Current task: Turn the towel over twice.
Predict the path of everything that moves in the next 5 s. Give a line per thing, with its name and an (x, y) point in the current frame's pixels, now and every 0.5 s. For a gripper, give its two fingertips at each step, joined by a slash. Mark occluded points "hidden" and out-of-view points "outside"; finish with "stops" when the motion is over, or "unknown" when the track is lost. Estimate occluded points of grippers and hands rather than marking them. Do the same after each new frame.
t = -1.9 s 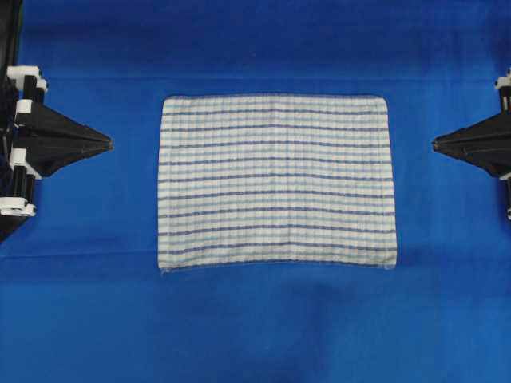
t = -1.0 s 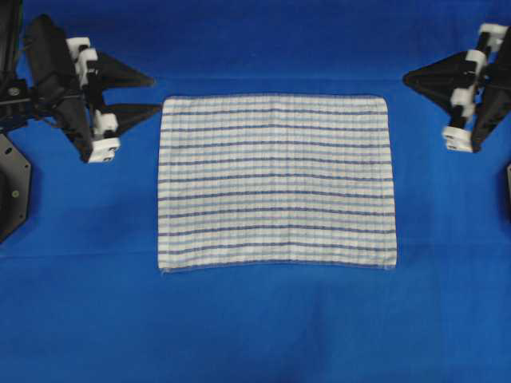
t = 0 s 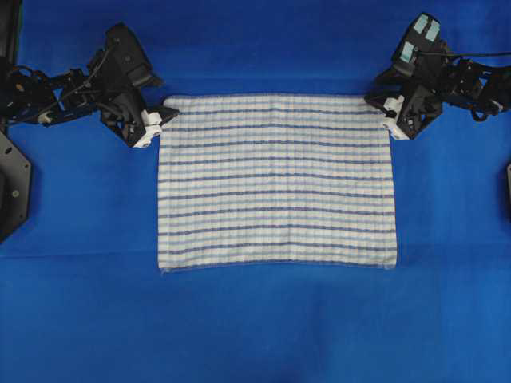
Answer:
blue-striped white towel: (276, 179) (276, 177) (274, 135) (270, 73) (266, 16) (267, 69) (261, 128) (263, 158) (263, 171) (264, 174) (264, 175)
robot's left gripper: (166, 70)/(186, 105) (170, 88)/(172, 91) (177, 40)/(179, 43) outside outside (133, 50)/(135, 55) (137, 161)/(136, 166) (152, 214)/(151, 219) (170, 228)/(169, 233) (170, 216)/(163, 252) (173, 159)/(169, 215)
robot's right gripper: (366, 108)/(385, 76) (373, 99)/(380, 88) (377, 63)/(384, 50) (382, 1)/outside outside (404, 56)/(410, 38) (386, 171)/(387, 154) (381, 227)/(379, 211) (375, 252)/(373, 236) (374, 261)/(373, 233) (371, 237)/(368, 186)

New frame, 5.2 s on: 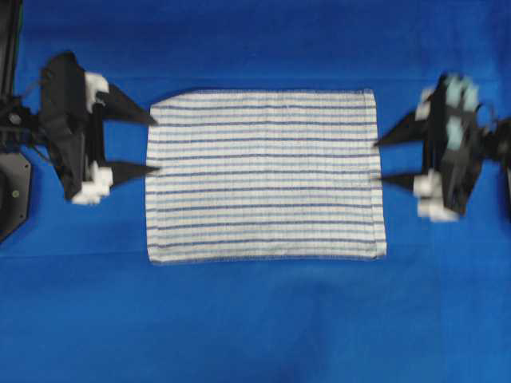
blue-striped white towel: (264, 175) (264, 175) (264, 174) (264, 174) (264, 174) (265, 158) (267, 106) (268, 35) (266, 45) (268, 90) (271, 138)
robot's left gripper: (161, 111)/(166, 167) (148, 60)/(163, 113) (162, 65)/(180, 109) (160, 66)/(176, 100) (166, 88)/(169, 94) (170, 70)/(172, 76) (170, 16)/(173, 23) outside (133, 3)/(136, 12) (146, 123)/(147, 131) (163, 198)/(163, 205)
robot's right gripper: (371, 187)/(375, 136) (376, 120)/(396, 77) (365, 107)/(386, 71) (358, 112)/(379, 79) (363, 102)/(372, 89) (363, 94)/(372, 81) (377, 38)/(388, 23) outside (404, 24)/(415, 4) (384, 143)/(389, 124) (383, 216)/(384, 197)

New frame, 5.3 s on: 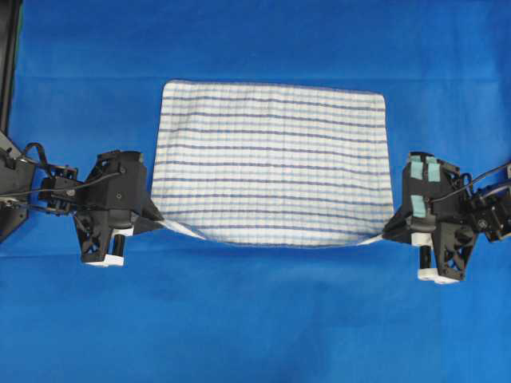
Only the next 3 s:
robot's left gripper: (172, 220)/(171, 227) (170, 225)/(168, 237) (175, 212)/(166, 259) (172, 173)/(167, 224) (133, 99)/(134, 157) (81, 77)/(88, 135) (60, 100)/(65, 147)
robot's right gripper: (386, 242)/(387, 224) (386, 249)/(387, 230) (386, 260)/(389, 215) (385, 228)/(388, 178) (427, 158)/(440, 102) (466, 130)/(483, 77) (462, 150)/(475, 102)

